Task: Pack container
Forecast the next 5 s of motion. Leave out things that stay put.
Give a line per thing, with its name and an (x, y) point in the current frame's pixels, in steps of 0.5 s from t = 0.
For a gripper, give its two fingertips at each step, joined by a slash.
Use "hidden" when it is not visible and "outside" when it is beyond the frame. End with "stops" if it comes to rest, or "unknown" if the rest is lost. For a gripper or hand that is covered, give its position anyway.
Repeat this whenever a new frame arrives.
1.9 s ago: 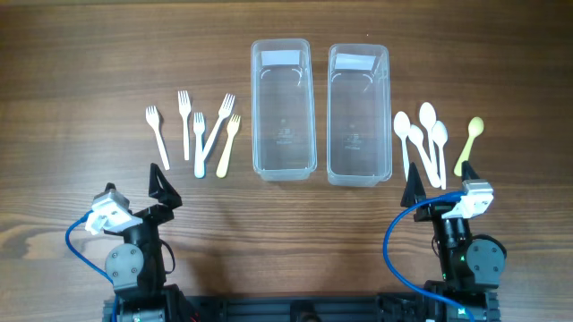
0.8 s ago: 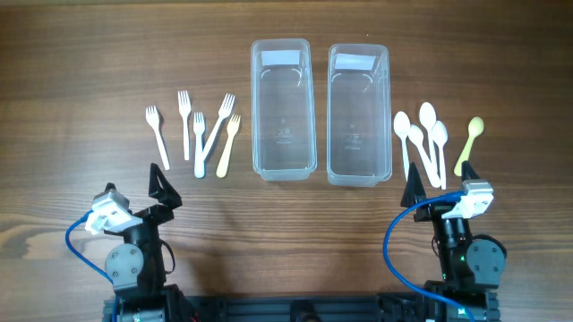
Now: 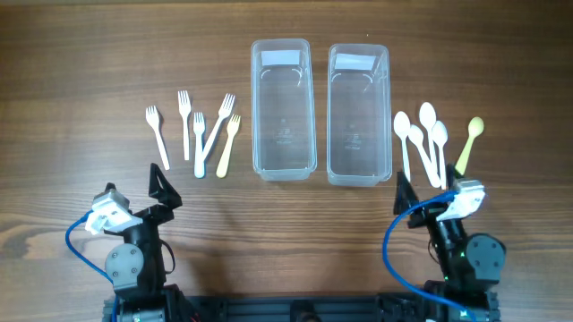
white plastic spoon: (404, 145) (404, 145) (404, 145) (404, 145) (404, 145) (405, 145) (406, 146) (408, 145) (376, 112) (348, 119) (338, 132)
robot's left gripper: (113, 184)/(153, 166) (147, 179)/(186, 172) (137, 162)/(179, 146) (137, 171)/(178, 152) stops
robot's right gripper: (401, 172)/(445, 166) (404, 155)/(451, 148) (418, 118)/(466, 119) (412, 122)/(453, 129) (397, 141)/(425, 143) (399, 147)/(414, 147) (402, 148)/(409, 149) (408, 147)/(409, 147) (399, 92)/(400, 92) (349, 119)/(360, 120) (429, 74)/(460, 77)

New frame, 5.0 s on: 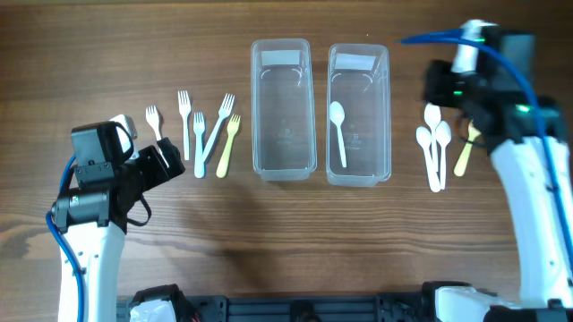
white wide-handled spoon: (429, 158) (429, 158) (429, 158) (426, 158) (425, 145) (405, 124) (367, 123) (352, 144) stops
white plastic spoon: (434, 136) (434, 136) (433, 136) (435, 136) (435, 136) (435, 136) (435, 136) (435, 136) (435, 136) (434, 135) (437, 123)
robot's right gripper: (429, 74)/(460, 77) (423, 142)/(442, 143) (417, 149)/(434, 150) (417, 151)/(430, 152) (422, 157)/(424, 158) (431, 99)/(432, 100) (352, 120)/(354, 120) (370, 94)/(395, 93) (434, 121)/(459, 124) (425, 139)/(443, 141) (432, 141)/(438, 142)

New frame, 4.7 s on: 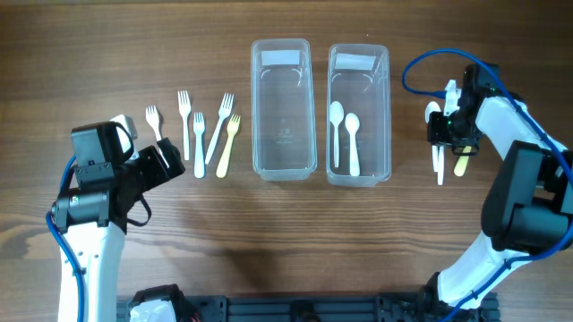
white plastic spoon: (433, 135) (439, 115) (445, 94) (391, 88) (355, 126) (371, 126) stops
white plastic spoon: (441, 150) (437, 153) (432, 156) (431, 157) (431, 157) (431, 157) (431, 157) (431, 157) (429, 128) (393, 95) (350, 116)
robot's right gripper: (431, 140)/(440, 141) (434, 142)/(435, 143) (433, 126)/(434, 127) (384, 93)/(385, 93) (356, 118)/(368, 119) (434, 90)/(460, 94) (423, 145)/(436, 150) (426, 161)/(437, 166) (432, 157)/(433, 157) (367, 91)/(368, 91) (345, 115)/(369, 116)

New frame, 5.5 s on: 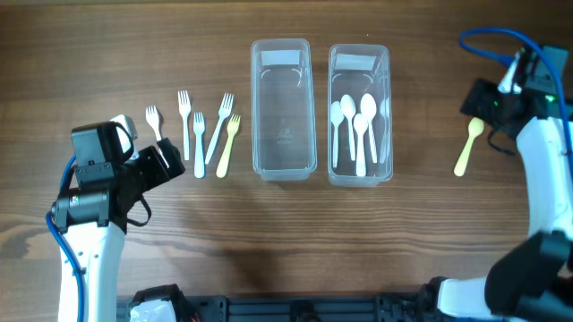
yellow plastic spoon: (469, 146) (469, 146) (471, 147) (451, 89) (357, 107) (345, 125) stops
yellow plastic fork: (228, 146) (228, 146) (228, 146) (228, 146) (228, 146) (228, 146) (228, 146) (228, 146) (229, 146) (230, 146) (230, 133)
robot's left gripper: (135, 172)/(177, 153) (135, 172)/(177, 153) (135, 172)/(177, 153) (135, 172)/(177, 153) (135, 172)/(177, 153) (134, 166)/(175, 147) (151, 169)/(189, 151) (184, 144)/(229, 143) (218, 133)/(248, 141) (227, 139)/(245, 145) (233, 149)/(233, 149)
robot's right gripper: (471, 103)/(505, 118) (458, 141)/(483, 155) (466, 150)/(469, 152) (448, 93)/(451, 95) (352, 113)/(360, 114) (383, 79)/(422, 79) (467, 92)/(509, 111) (461, 99)/(502, 117) stops

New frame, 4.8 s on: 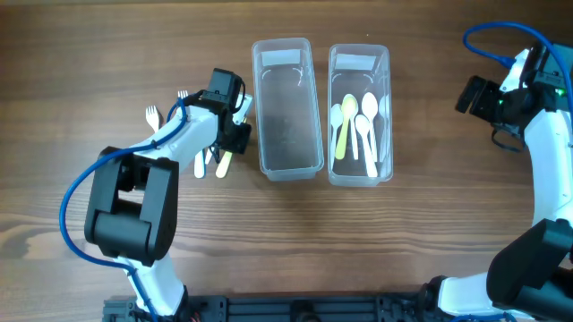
yellow plastic fork: (231, 147) (227, 106) (288, 103) (286, 130) stops
white plastic fork: (219, 128) (219, 128) hidden (219, 128) (219, 128) (219, 128) (212, 137) (292, 96) (295, 114) (296, 120) (296, 120)
robot's left gripper: (233, 142)/(237, 143) (232, 103)/(233, 103) (289, 94)/(290, 94) (250, 102)/(275, 102) (206, 94)/(222, 99) (215, 127)/(228, 131) (214, 137)/(215, 137) (294, 87)/(294, 87) (284, 108)/(299, 107) (194, 101)/(219, 101) (194, 135)/(212, 134)

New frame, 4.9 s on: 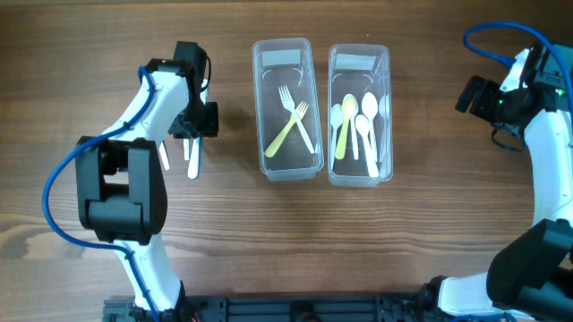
light blue plastic fork: (196, 146) (231, 135) (266, 124) (301, 113) (302, 129) (304, 131) stops
white plastic fork: (185, 124) (185, 124) (185, 124) (185, 124) (185, 124) (185, 124) (185, 124) (187, 129) (260, 97) (277, 115) (275, 143)
robot's left gripper: (193, 136)/(211, 135) (197, 143)/(209, 143) (206, 114)/(207, 114) (303, 107)/(305, 107) (236, 68)/(265, 64) (170, 116)/(190, 113) (180, 120)/(199, 118) (190, 126)/(190, 126) (245, 79)/(246, 79) (297, 102)/(304, 102) (245, 76)/(287, 77)

